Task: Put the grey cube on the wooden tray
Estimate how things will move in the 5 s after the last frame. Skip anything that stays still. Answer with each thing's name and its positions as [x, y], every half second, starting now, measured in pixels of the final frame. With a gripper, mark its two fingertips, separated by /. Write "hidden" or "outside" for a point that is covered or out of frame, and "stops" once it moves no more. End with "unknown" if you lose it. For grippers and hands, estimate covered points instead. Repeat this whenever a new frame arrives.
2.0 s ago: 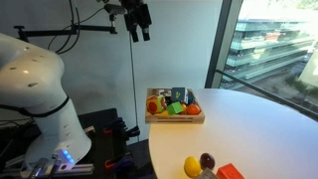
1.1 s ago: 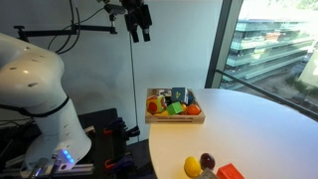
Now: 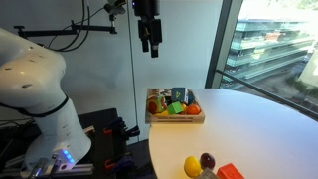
gripper: [153, 58]/[146, 53] [155, 75]/[149, 67] [159, 95]/[153, 83] [161, 108]/[157, 93] [161, 109]/[157, 94] [161, 110]/[157, 95] [168, 118]/[162, 102] [180, 132]/[170, 113] [188, 151]/[176, 128] [194, 170]/[179, 142] outside/[187, 151]

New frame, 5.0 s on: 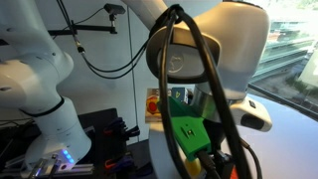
grey cube: hidden hidden hidden hidden hidden hidden [211, 173] [213, 159] [210, 138] [199, 119] [190, 107]
gripper: outside/[187, 151] outside/[195, 157] outside/[196, 166] outside/[196, 172] outside/[195, 173] outside/[198, 177] outside/[202, 166] [219, 168]/[206, 152] [213, 145]/[202, 132] [202, 122]/[192, 113] [190, 107]/[181, 99]

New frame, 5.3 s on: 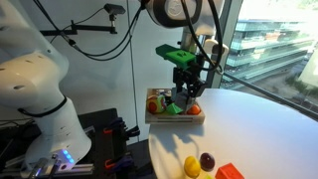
grey cube: [185, 101] [184, 100] [182, 97] [178, 92] [174, 91] [173, 92] [170, 94] [167, 96] stops
gripper: [187, 104]/[178, 97] [186, 104]/[178, 96] [185, 102]/[177, 95] [181, 94]/[172, 88] [177, 92]/[168, 87] [176, 93]/[168, 90] [172, 94]/[164, 91] [167, 98]/[160, 94] [169, 98]/[162, 94] [171, 98]/[164, 94] [175, 97]/[163, 91]

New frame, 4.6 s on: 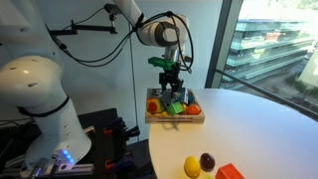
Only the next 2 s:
gripper: [172, 98]/[164, 94] [175, 96]/[163, 90] [178, 95]/[167, 89] [178, 98]/[166, 89] [174, 99]/[163, 87]

